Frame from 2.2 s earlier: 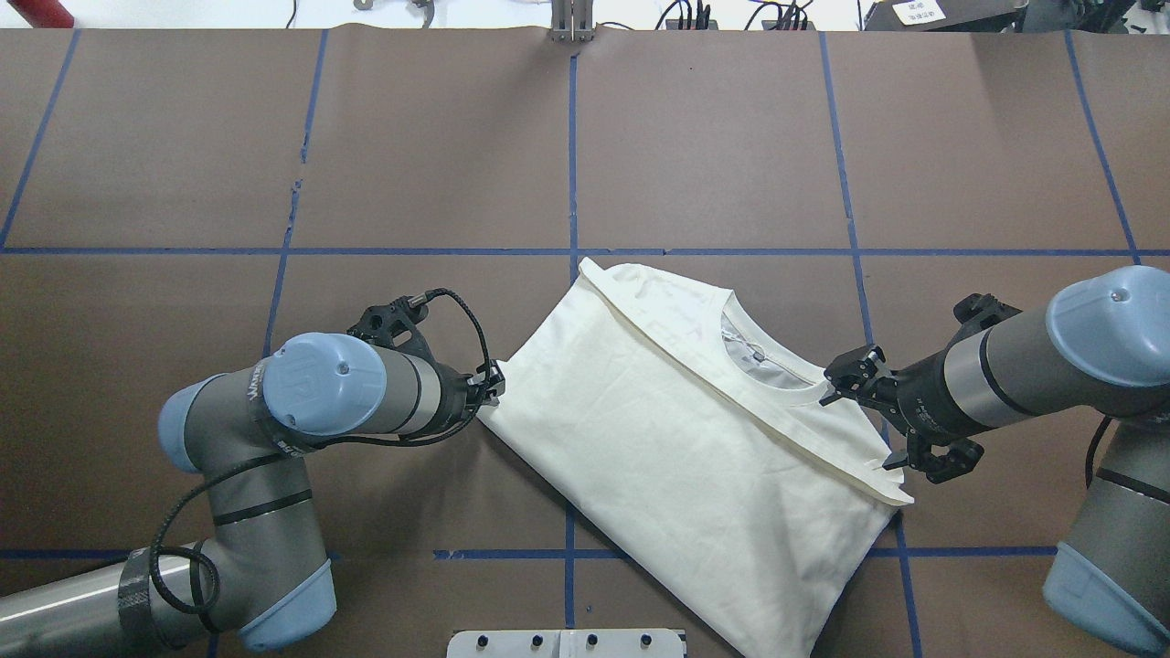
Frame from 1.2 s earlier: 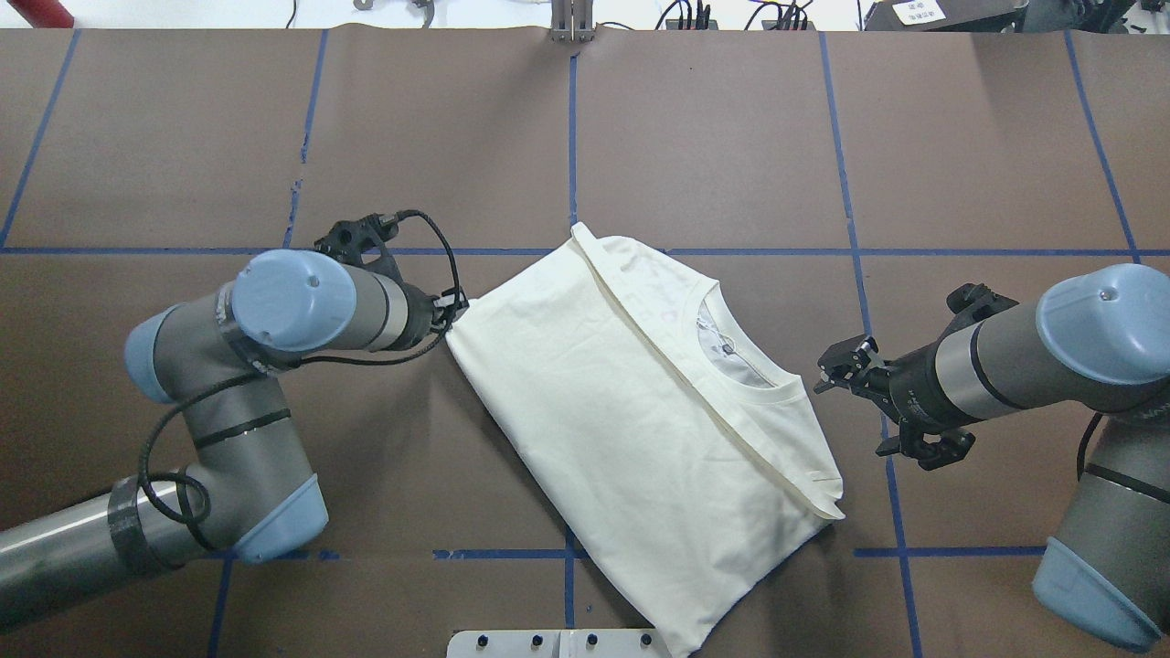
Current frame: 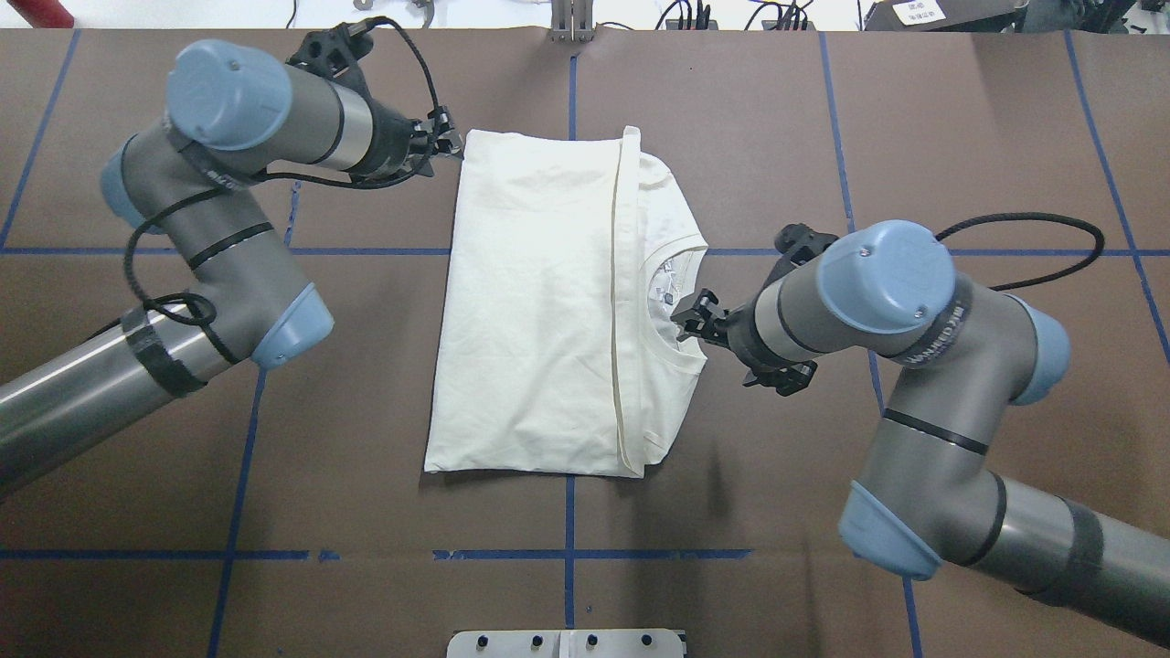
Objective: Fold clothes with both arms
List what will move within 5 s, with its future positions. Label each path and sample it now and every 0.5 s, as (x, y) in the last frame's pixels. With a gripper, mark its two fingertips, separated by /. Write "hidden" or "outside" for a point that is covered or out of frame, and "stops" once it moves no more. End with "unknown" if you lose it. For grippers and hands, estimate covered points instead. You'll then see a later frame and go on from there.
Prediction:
robot's left gripper: (434, 169)/(461, 154) (408, 185)/(436, 171) stops
robot's right gripper: (684, 338)/(745, 378) (619, 377)/(690, 384) (614, 423)/(683, 408) (613, 448)/(679, 427) (636, 447)/(701, 425) (708, 432)/(773, 407) (647, 438)/(718, 440) (635, 424)/(689, 466) (646, 441)/(683, 477) (650, 454)/(671, 475) (650, 443)/(661, 454)

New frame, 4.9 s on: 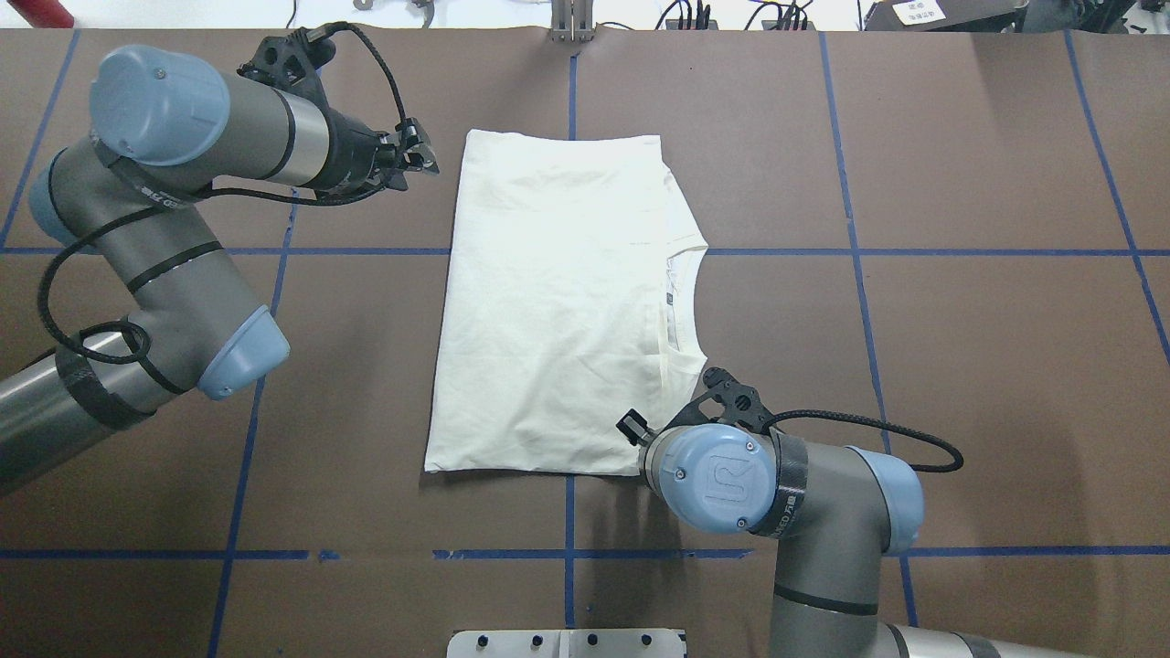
white T-shirt: (563, 307) (563, 307) (563, 307) (563, 307) (563, 307) (563, 307) (563, 307) (566, 311) (576, 322) stops
robot's left gripper: (407, 182)/(436, 168) (407, 181)/(436, 167) (406, 181)/(436, 166) (406, 182)/(436, 167) (407, 185)/(437, 170) (407, 185)/(437, 170) (404, 189)/(433, 174) (407, 244)/(437, 227) (422, 408)/(452, 390) (433, 481)/(463, 463) (441, 503)/(469, 488)
robot's right gripper: (648, 448)/(665, 465) (653, 440)/(656, 443) (653, 443)/(657, 446) (651, 429)/(670, 448) (648, 426)/(678, 455) (656, 435)/(671, 449) (654, 436)/(656, 438) (658, 435)/(660, 437) (681, 452)/(684, 454) stops

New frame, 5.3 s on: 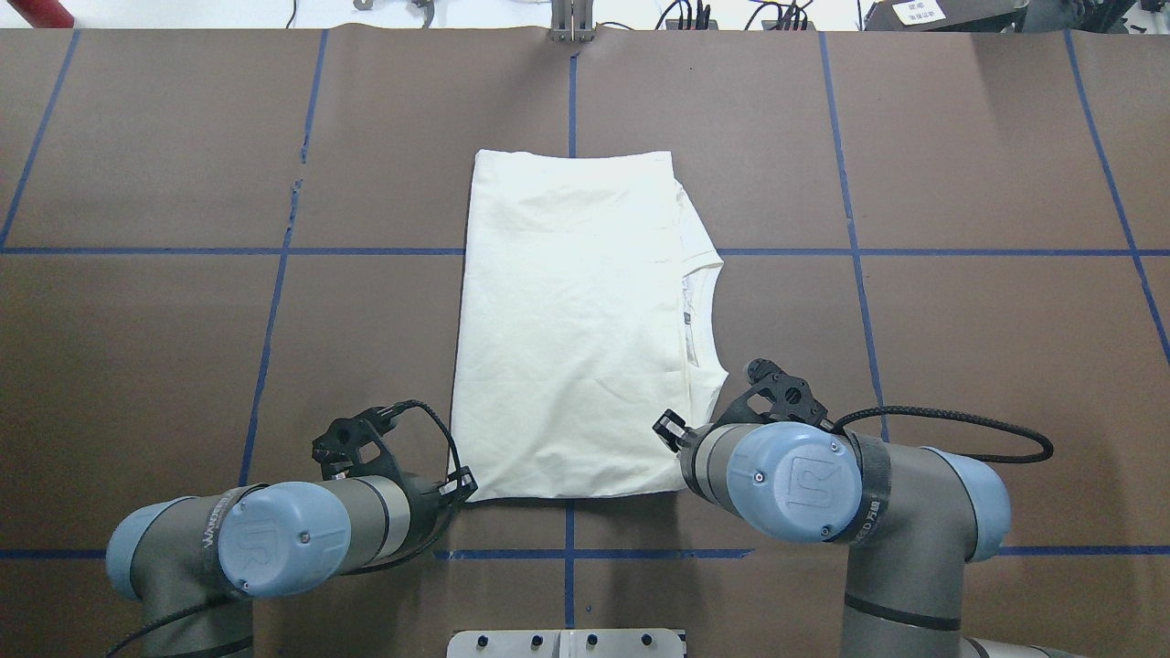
white T-shirt: (581, 329) (579, 354) (576, 390) (576, 397) (579, 356) (585, 345) (588, 340) (589, 333) (590, 327) stops
robot's left gripper: (449, 501)/(465, 492) (466, 487)/(467, 486) (444, 530)/(445, 529) (442, 513)/(443, 512) (463, 334)/(464, 334) (476, 270)/(477, 269) (482, 266)/(484, 266) (481, 250)/(483, 250) (450, 241)/(484, 228) (446, 285)/(448, 284) (481, 339)/(481, 338)
robot's right gripper: (685, 454)/(688, 456) (685, 456)/(687, 458) (672, 516)/(674, 518) (679, 503)/(682, 505) (688, 373)/(690, 375) (688, 309)/(690, 311) (678, 300)/(680, 302) (677, 284)/(679, 285) (679, 279)/(682, 281) stops

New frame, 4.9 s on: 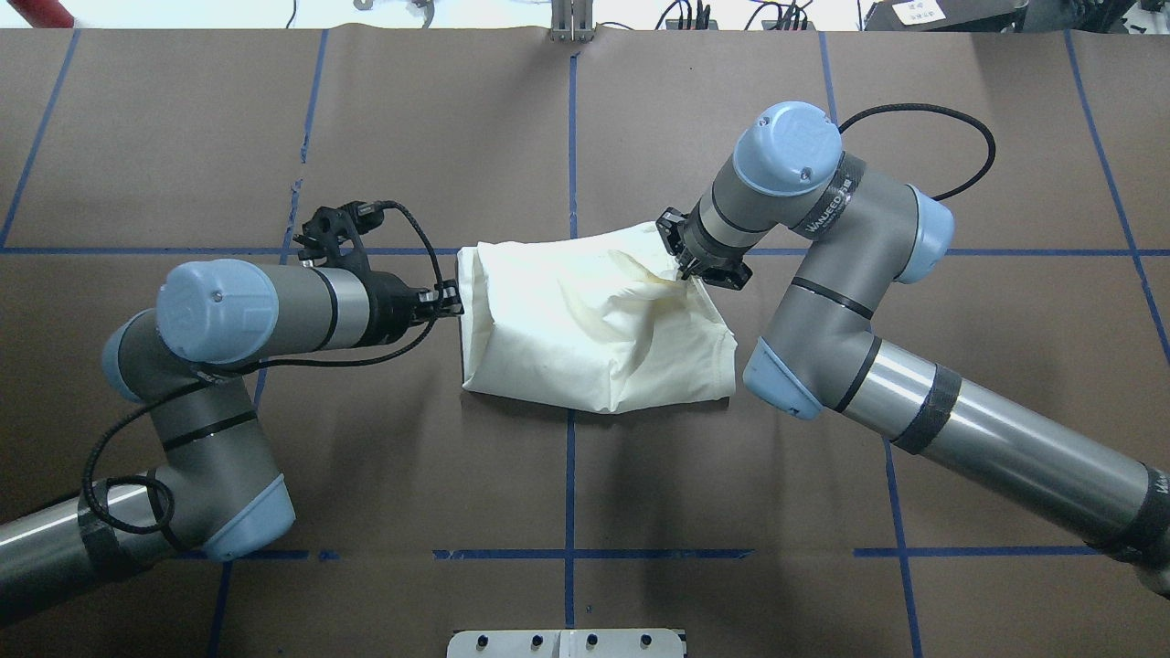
robot's left gripper: (476, 332)/(477, 331) (485, 342)/(486, 342) (491, 351)/(491, 351) (498, 401)/(498, 401) (489, 436)/(489, 436) (502, 389)/(503, 389) (534, 376)/(534, 376) (517, 398)/(518, 397) (500, 396)/(500, 396) (456, 386)/(456, 386) (432, 366)/(432, 366)
robot's right gripper: (682, 272)/(685, 274) (679, 271)/(682, 272) (679, 270)/(681, 271) (680, 270)/(682, 272) (681, 269)/(683, 271) (683, 266)/(685, 268) (683, 265)/(685, 267) (682, 265)/(684, 267) (685, 261)/(688, 263) (687, 261)/(689, 263) (687, 220)/(725, 245)

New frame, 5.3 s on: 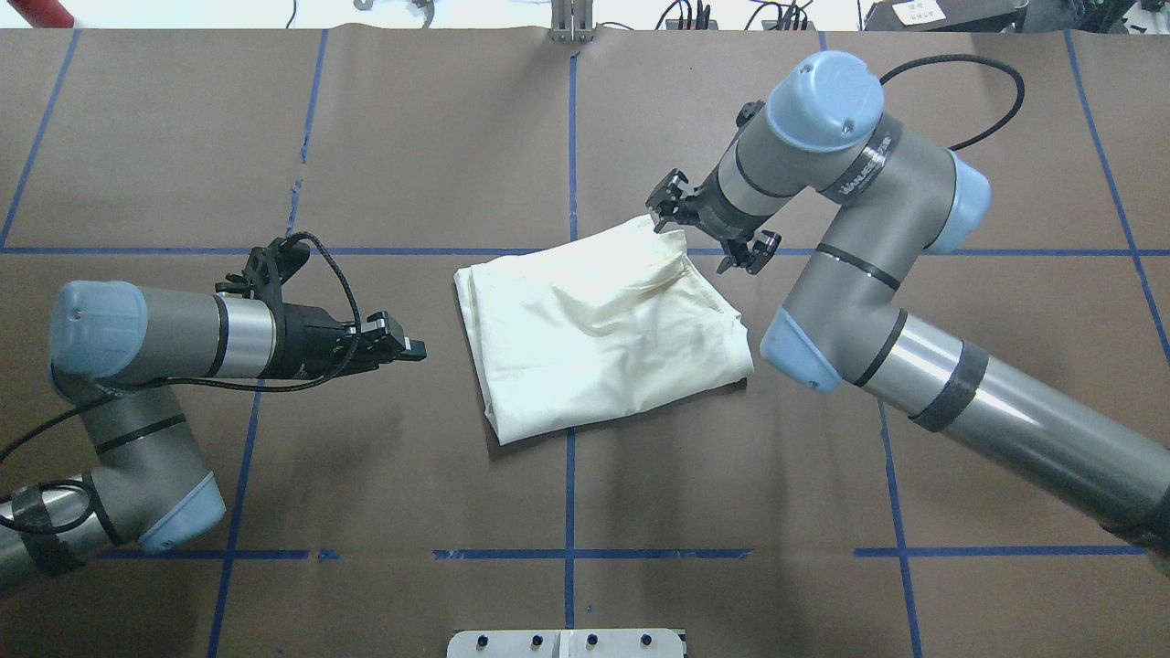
robot's left gripper: (425, 352)/(426, 352) (410, 325)/(411, 325) (405, 325)/(406, 325) (394, 329)/(395, 328) (377, 325)/(377, 324) (216, 254)/(216, 254) outside outside outside outside outside
robot's right gripper: (662, 231)/(718, 266) (624, 291)/(679, 323) (641, 304)/(657, 312) (636, 249)/(636, 249) (681, 170)/(681, 170) (872, 133)/(872, 133) (1138, 197)/(1138, 197) outside outside outside outside

